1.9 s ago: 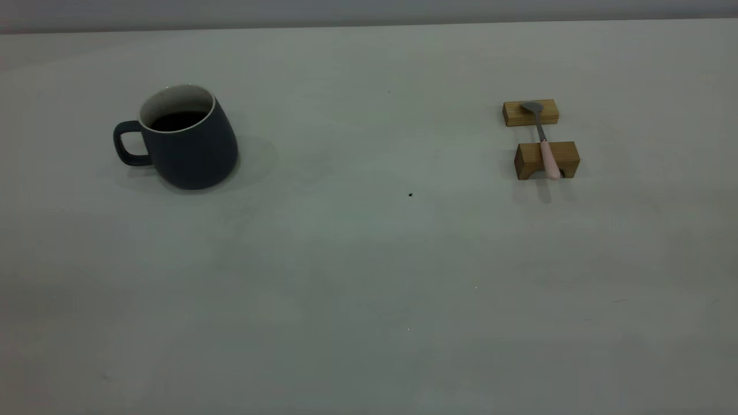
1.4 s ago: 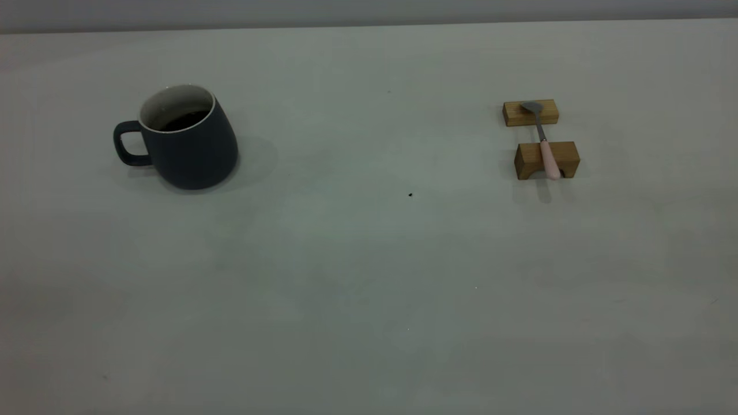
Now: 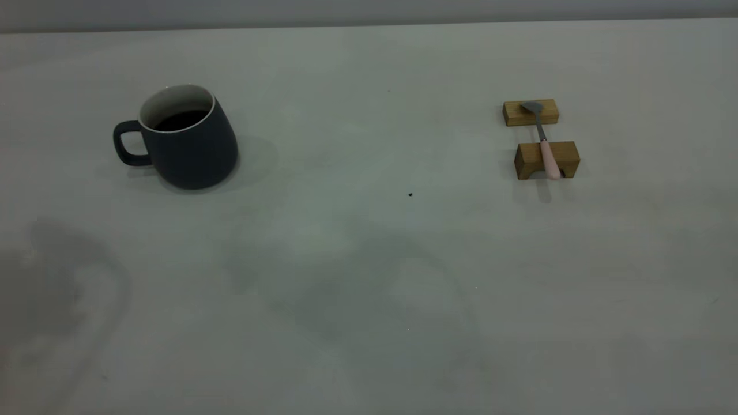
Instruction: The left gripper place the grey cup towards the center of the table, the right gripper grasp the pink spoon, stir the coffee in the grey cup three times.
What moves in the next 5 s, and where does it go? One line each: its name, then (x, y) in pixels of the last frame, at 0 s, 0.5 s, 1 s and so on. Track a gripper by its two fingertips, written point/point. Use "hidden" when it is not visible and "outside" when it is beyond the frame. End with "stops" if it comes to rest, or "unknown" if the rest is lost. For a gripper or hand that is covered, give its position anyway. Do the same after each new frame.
dark grey cup: (181, 137) (181, 137) (181, 137) (181, 137) (182, 138) (223, 147) (288, 152) (330, 151) (350, 150) stops
robot's left gripper: outside outside/(10, 92) (78, 86)/(75, 125) (121, 108)/(112, 145) (132, 118)/(125, 144) (171, 128)/(167, 142) (256, 138)/(253, 152) (282, 122)/(282, 137) (310, 130)/(310, 147) (308, 88)/(315, 137) outside

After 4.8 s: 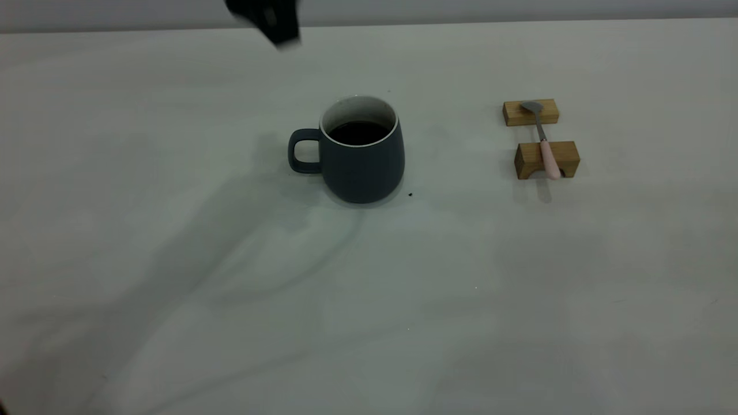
robot's left gripper: outside/(288, 34) outside outside outside outside outside stops
robot's right gripper: outside outside outside outside outside outside outside outside outside outside (621, 97)/(674, 93)

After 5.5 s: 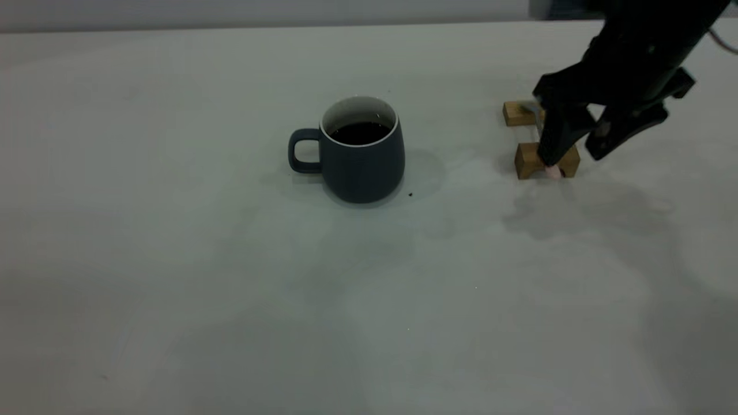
pink-handled spoon: (543, 141) (543, 141) (552, 141) (563, 98) hidden (317, 2) (332, 85) (354, 98) (370, 110) (344, 95) (371, 113)
robot's right gripper: (547, 155)/(593, 148) (531, 171)/(573, 162) (546, 172)/(569, 166) (553, 106)/(564, 105) outside outside (307, 46)/(307, 57) (318, 59)/(318, 69) (355, 71)/(355, 79) (325, 54)/(325, 64) (354, 75)/(356, 84)

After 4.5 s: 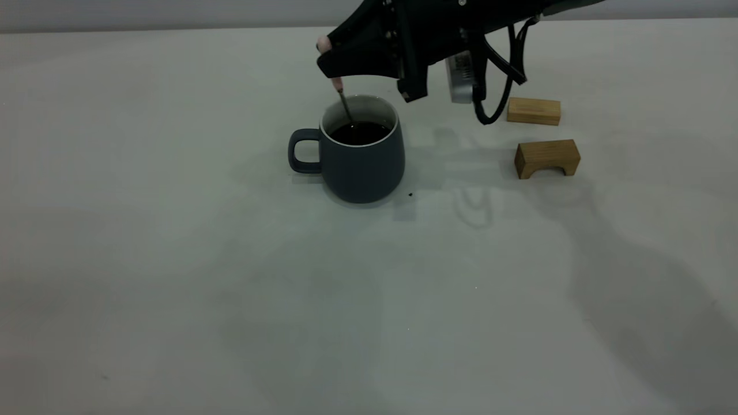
pink-handled spoon: (343, 95) (371, 113) (360, 110) (348, 107) (343, 112) (343, 123) (343, 135) stops
robot's right gripper: (327, 55)/(327, 65) (352, 75)/(354, 84) (344, 69)/(346, 81) (342, 75)/(344, 84) (341, 74)/(343, 85) (346, 80)/(357, 113) outside/(400, 52) outside outside outside outside

